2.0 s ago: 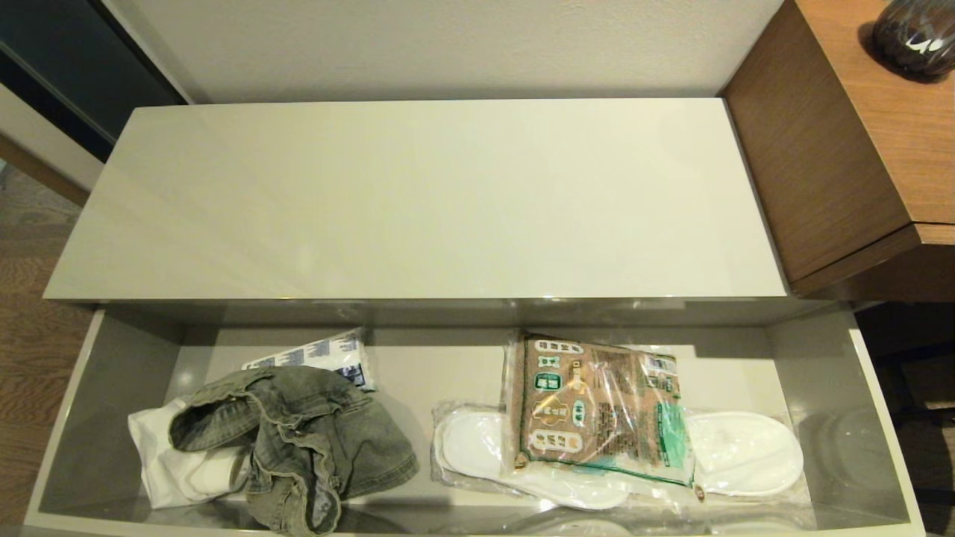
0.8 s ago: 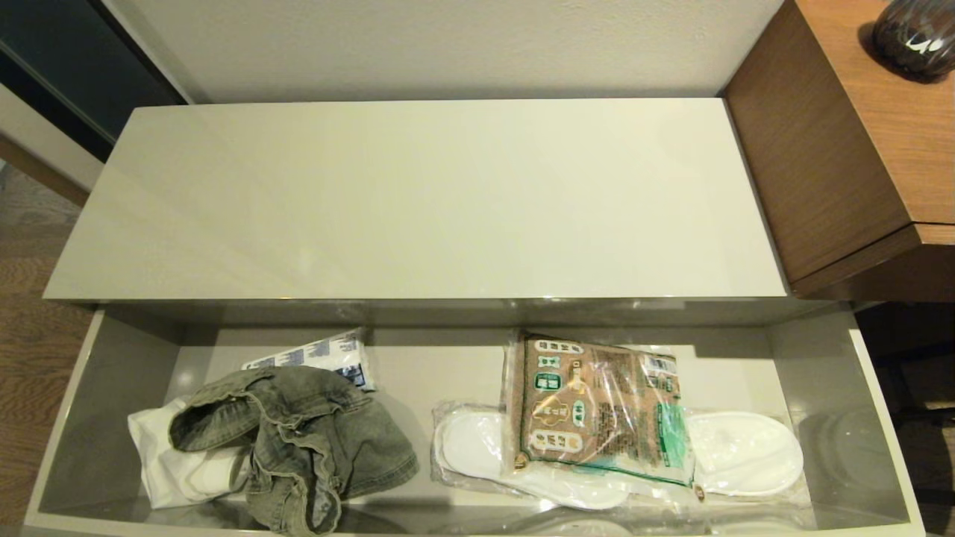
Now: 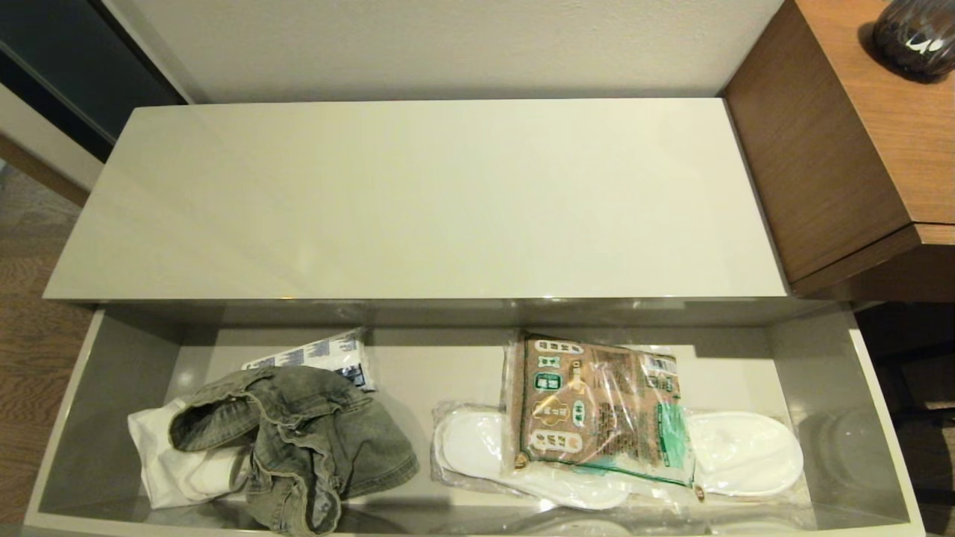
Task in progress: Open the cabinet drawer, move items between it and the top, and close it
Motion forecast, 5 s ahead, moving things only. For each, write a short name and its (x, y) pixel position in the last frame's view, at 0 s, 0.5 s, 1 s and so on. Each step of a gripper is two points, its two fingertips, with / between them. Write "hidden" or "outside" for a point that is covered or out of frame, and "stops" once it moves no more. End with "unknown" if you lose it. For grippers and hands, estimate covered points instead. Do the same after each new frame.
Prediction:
cream cabinet drawer: (472, 422) (472, 422) (472, 422) (472, 422) (472, 422) (472, 422) (472, 422) (472, 422) (472, 422) (472, 413) (472, 403)

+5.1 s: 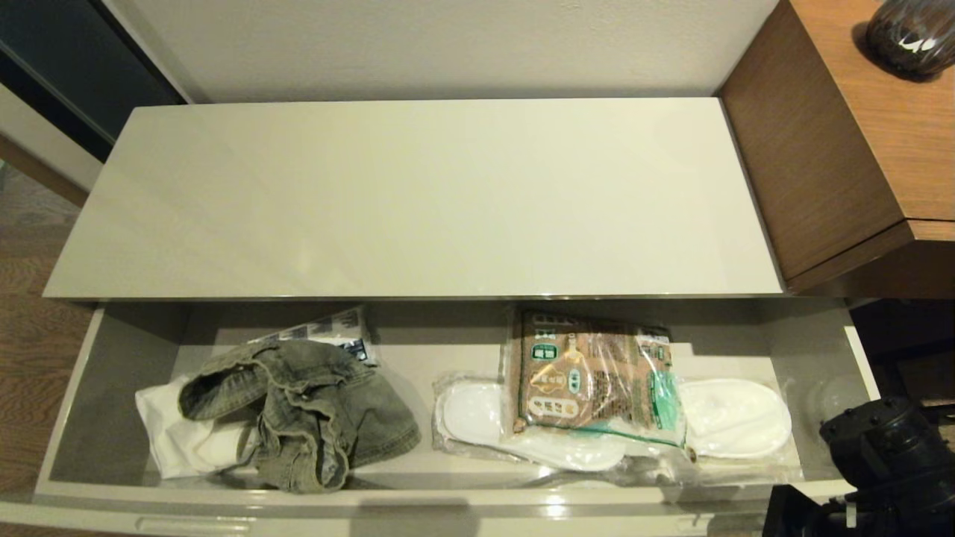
cream cabinet drawer: (472, 401) (472, 357) (472, 341) (472, 331) (472, 318) stops
right gripper: (733, 527)/(739, 534) (740, 421)/(746, 429) (724, 385)/(730, 393) (722, 356)/(727, 364) (734, 316)/(739, 324) (771, 284)/(776, 291) outside outside outside outside outside

